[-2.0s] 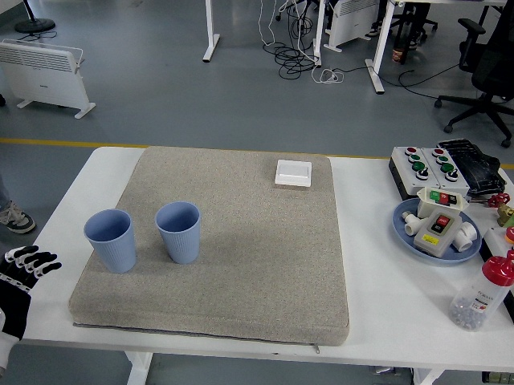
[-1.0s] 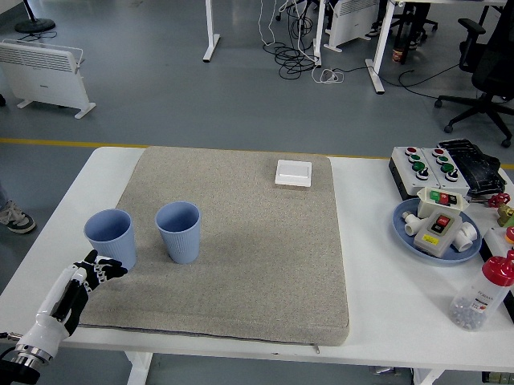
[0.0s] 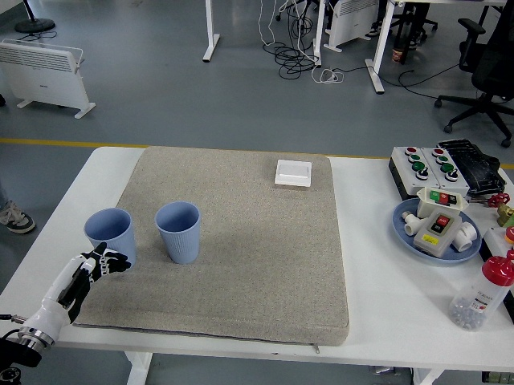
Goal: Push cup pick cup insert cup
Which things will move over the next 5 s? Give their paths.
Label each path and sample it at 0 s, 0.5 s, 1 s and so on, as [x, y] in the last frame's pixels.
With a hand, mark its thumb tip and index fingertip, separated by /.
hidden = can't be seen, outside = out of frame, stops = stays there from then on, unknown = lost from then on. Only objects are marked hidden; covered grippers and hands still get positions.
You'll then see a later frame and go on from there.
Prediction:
blue ribbed plastic cup: [112, 239] [112, 236] [115, 230] [117, 225] [118, 221] [121, 217] [124, 211] [124, 207] [124, 203] stops
black and white five-fingered robot hand: [104, 244]/[126, 257] [106, 243]/[127, 257] [111, 236]/[130, 251] [113, 229]/[132, 244] [113, 225]/[132, 240] [119, 221]/[137, 235] [124, 213]/[141, 228] [124, 210]/[140, 225] [126, 206]/[141, 221] [127, 205]/[143, 218] [107, 196]/[124, 210]

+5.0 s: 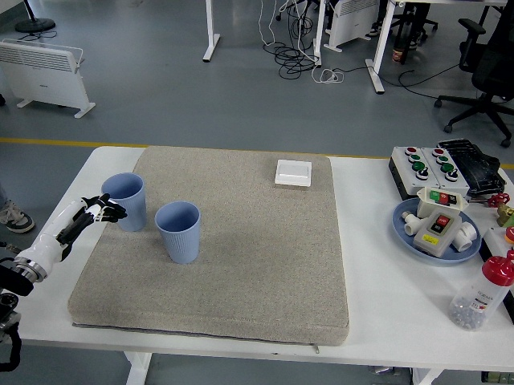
blue ribbed plastic cup: [179, 232] [179, 232] [179, 232] [179, 232] [179, 232] [181, 235] [176, 212] [146, 158] [124, 153] [114, 158] [113, 164]
black and white five-fingered robot hand: [107, 196]/[124, 210] [140, 180]/[147, 171] [196, 221]/[194, 177] [205, 241]/[206, 193] [191, 249]/[200, 202] [192, 247]/[202, 213] [188, 222]/[195, 187] [160, 167]/[164, 130] [140, 160]/[141, 125] [130, 165]/[127, 130] [129, 170]/[126, 136]

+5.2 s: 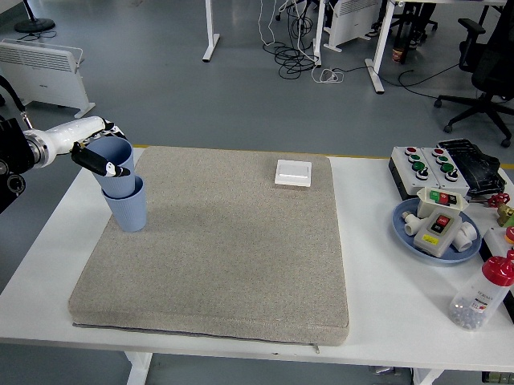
blue ribbed plastic cup: [112, 167] [112, 169] [117, 180] [123, 195] stops
black and white five-fingered robot hand: [128, 172]/[126, 139] [127, 170]/[124, 137] [128, 168]/[122, 133] [129, 151]/[115, 114] [84, 94]/[79, 81] [27, 126]/[33, 107] [0, 178]/[11, 144] [0, 216]/[15, 177] [0, 241]/[23, 201] [0, 245]/[27, 202] [0, 243]/[29, 200]

